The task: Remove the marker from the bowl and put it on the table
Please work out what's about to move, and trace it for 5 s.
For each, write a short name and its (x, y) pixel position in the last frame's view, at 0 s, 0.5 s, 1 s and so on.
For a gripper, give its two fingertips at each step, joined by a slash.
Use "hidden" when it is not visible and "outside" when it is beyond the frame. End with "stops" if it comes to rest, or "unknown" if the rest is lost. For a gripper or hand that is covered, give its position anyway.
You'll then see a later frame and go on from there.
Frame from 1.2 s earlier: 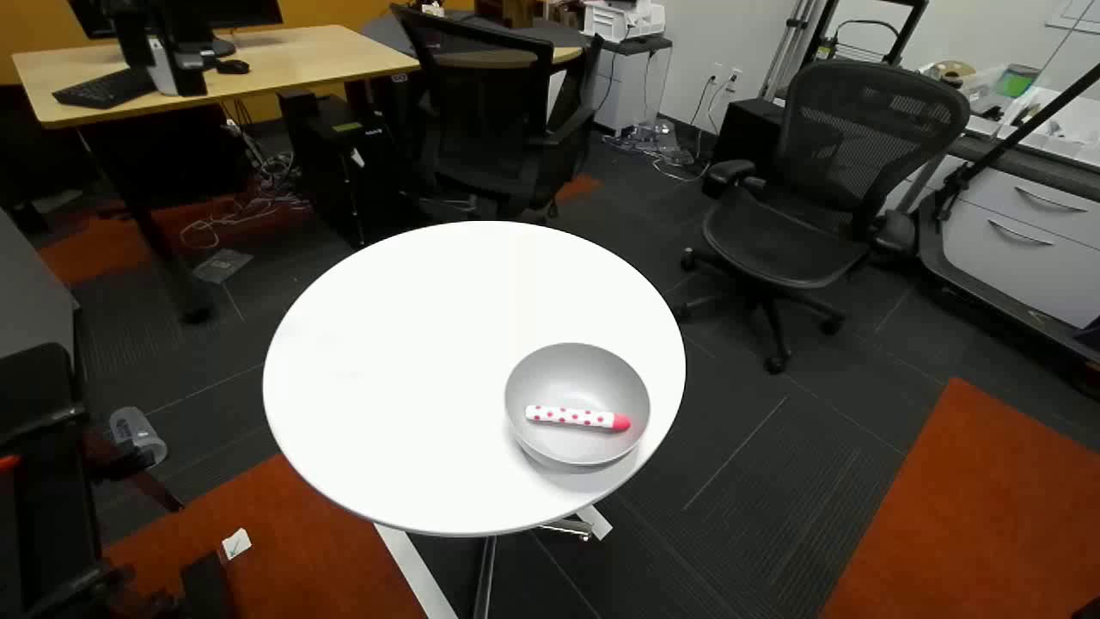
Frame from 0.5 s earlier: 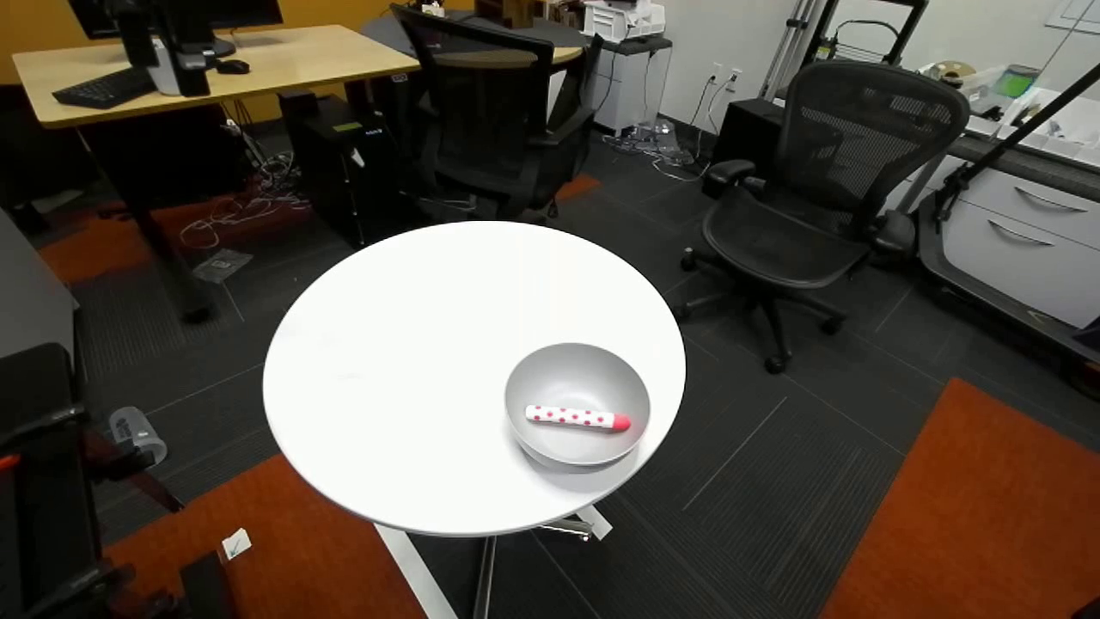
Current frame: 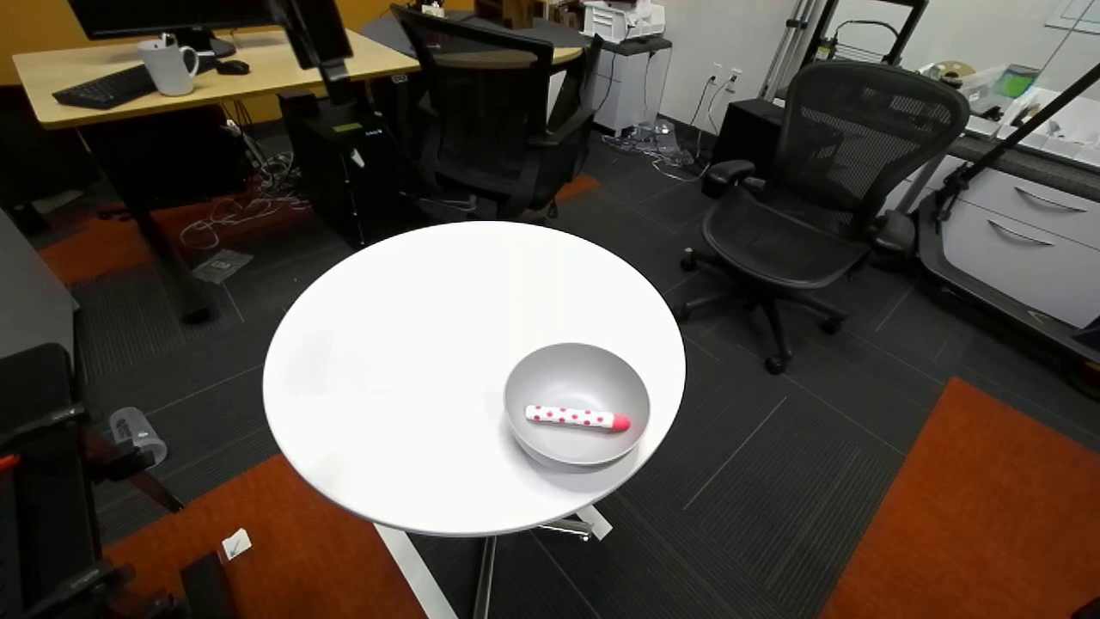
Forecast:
gripper: (349, 100)/(316, 66) (532, 180)/(510, 131) (595, 294)/(596, 239) (567, 345)/(580, 295) (544, 362)/(560, 310) (532, 389)/(549, 336) (549, 418)/(565, 360) (556, 434)/(572, 374) (562, 444)/(577, 385) (574, 452)/(586, 400) (586, 442)/(589, 423)

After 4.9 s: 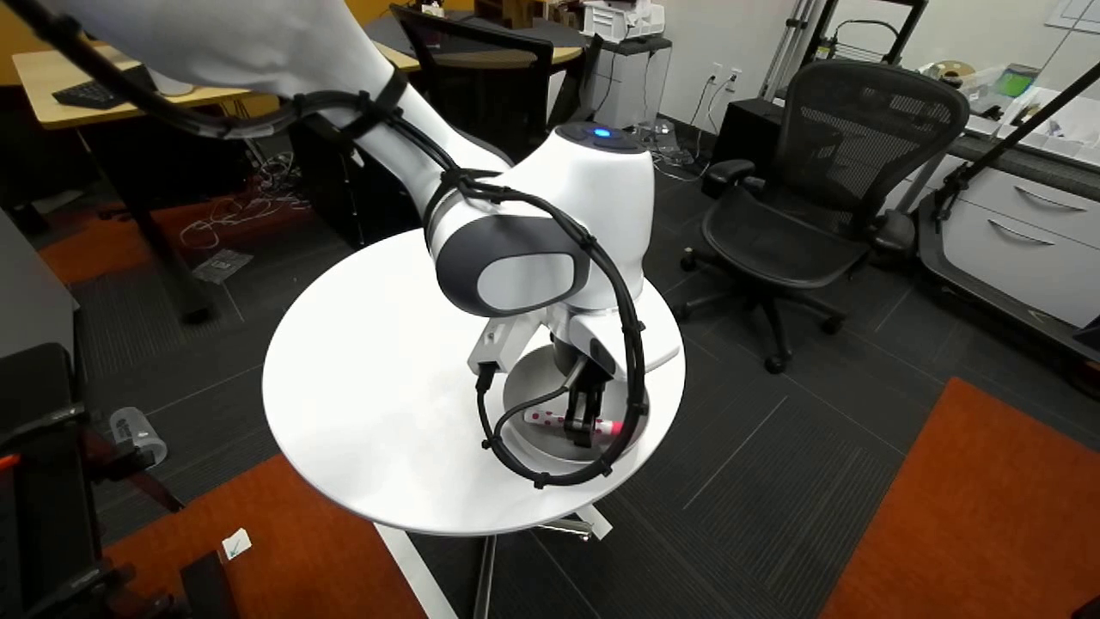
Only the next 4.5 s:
white marker with pink dots and pink cap: (576, 423) (585, 359) (595, 296) (486, 228) (396, 223) (381, 257) (381, 286) (380, 315) (382, 335) (386, 344)
gripper: (584, 445)/(589, 421) (604, 416)/(605, 404) (610, 310)/(611, 298) (495, 236)/(497, 225) (412, 224)/(413, 214) (393, 271)/(394, 261) (374, 307)/(375, 297) (384, 332)/(385, 322) (395, 342)/(396, 330) (403, 339)/(405, 302)

